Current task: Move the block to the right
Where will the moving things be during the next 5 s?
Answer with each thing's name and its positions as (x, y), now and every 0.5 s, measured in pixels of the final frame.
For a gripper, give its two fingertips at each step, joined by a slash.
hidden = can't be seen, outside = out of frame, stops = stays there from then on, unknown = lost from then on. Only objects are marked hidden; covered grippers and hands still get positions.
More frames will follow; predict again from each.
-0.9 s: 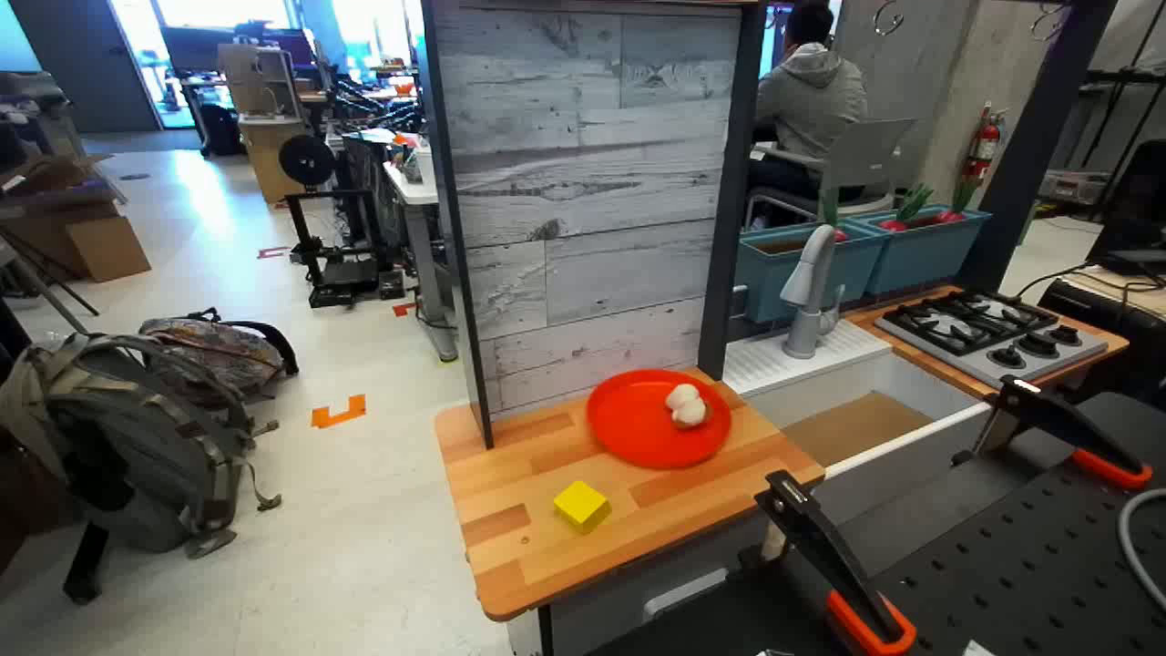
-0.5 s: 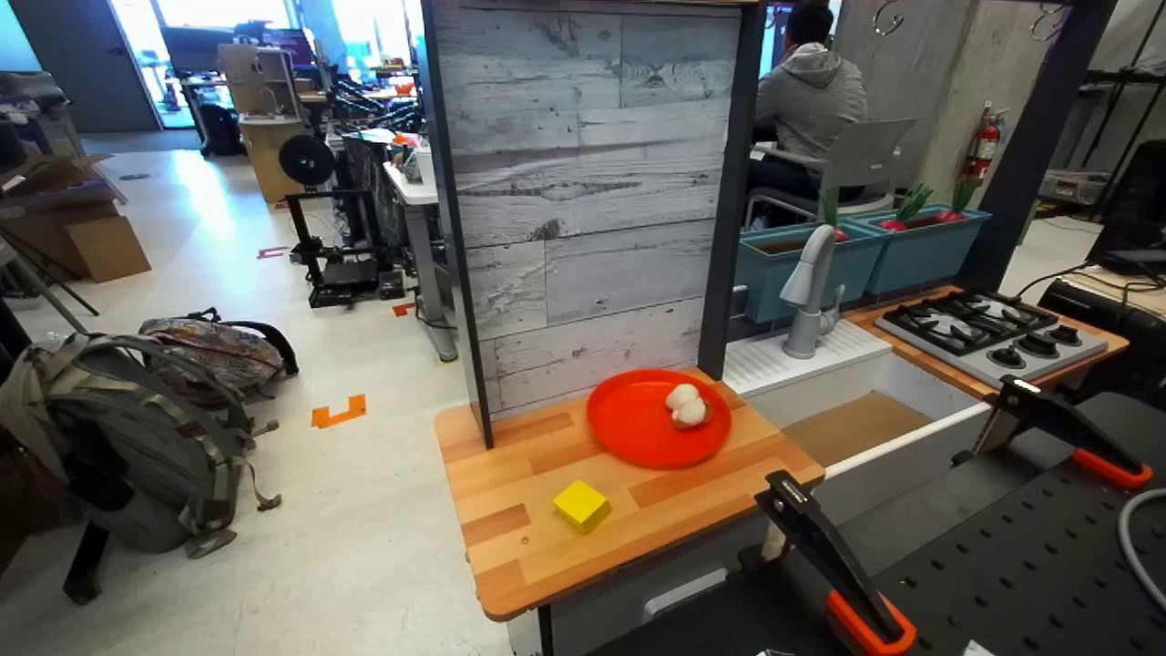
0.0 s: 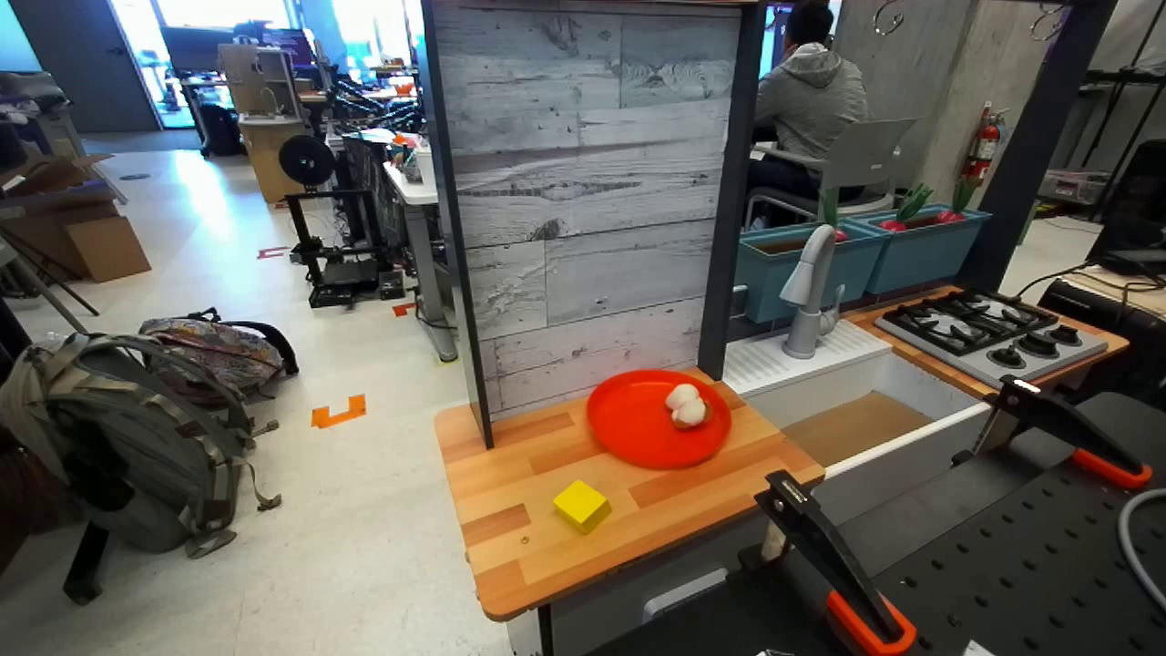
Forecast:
yellow block: (581, 505) (581, 505) (581, 505) (581, 505) (581, 505) (582, 504) (582, 504) (583, 503) (636, 457) (715, 389) (793, 373)
robot gripper: outside outside (787, 168)/(862, 149) (701, 297)/(778, 268) (615, 426)/(695, 386) (578, 487)/(650, 447) (573, 503)/(631, 470) (568, 519)/(611, 493) (620, 479)/(657, 456) (700, 411)/(735, 389) (779, 396)/(813, 374)

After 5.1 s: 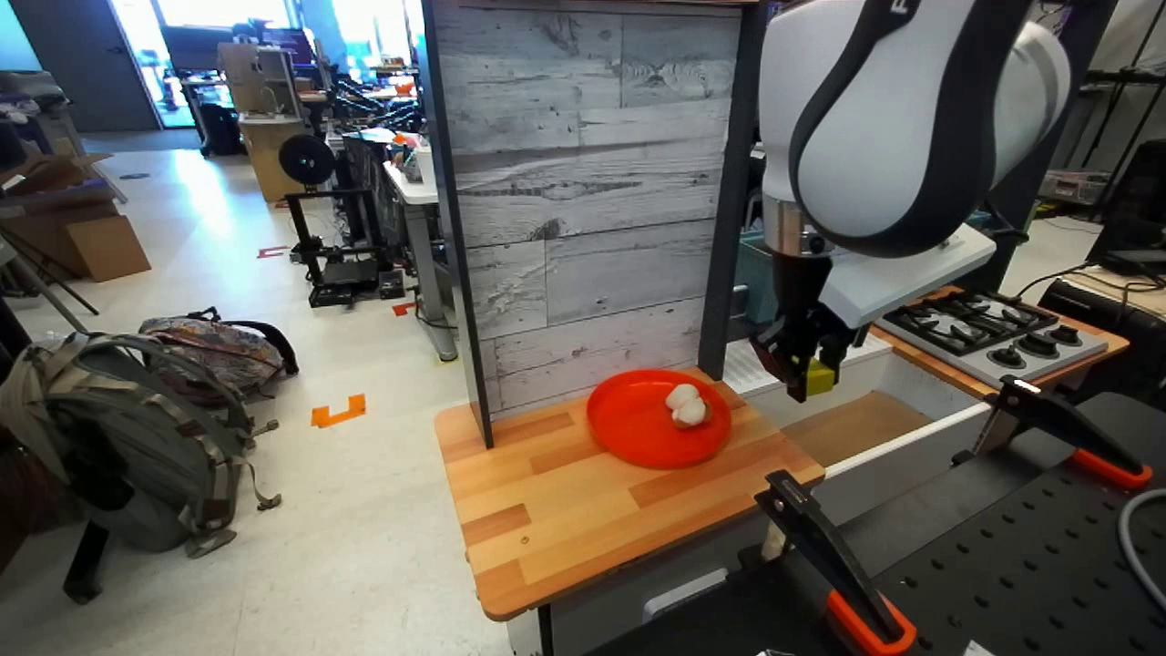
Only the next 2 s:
yellow block: (814, 375) (826, 411) (811, 421) (794, 430) (794, 438)
robot gripper: (800, 399)/(834, 377) (813, 433)/(848, 411) (800, 443)/(832, 421) (785, 451)/(814, 430) (771, 456)/(816, 422)

